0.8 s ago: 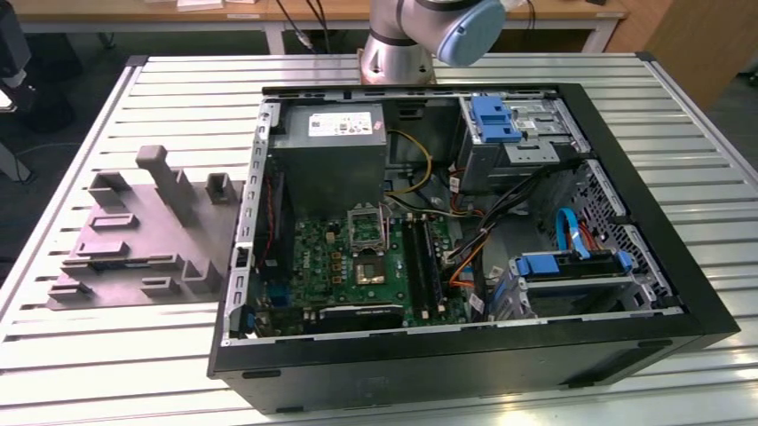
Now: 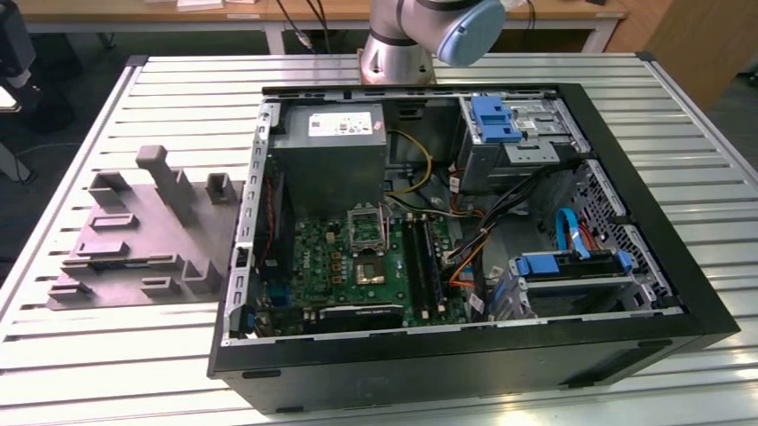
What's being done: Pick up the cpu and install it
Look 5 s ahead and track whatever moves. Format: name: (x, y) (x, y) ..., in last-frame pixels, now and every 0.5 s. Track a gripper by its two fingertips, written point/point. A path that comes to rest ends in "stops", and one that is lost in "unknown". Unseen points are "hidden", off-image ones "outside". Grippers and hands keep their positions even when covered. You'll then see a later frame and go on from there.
silver square CPU: (2, 101) (4, 100) (6, 100) (7, 100) (9, 99) (11, 99) (12, 99) (14, 99) (16, 99) (21, 99) (32, 99)
gripper: (35, 113)/outside (36, 113)/outside (38, 113)/outside (40, 113)/(0, 114) (41, 113)/(2, 114) (43, 113)/(4, 114) (45, 113)/(6, 113) (47, 113)/(8, 113) stops

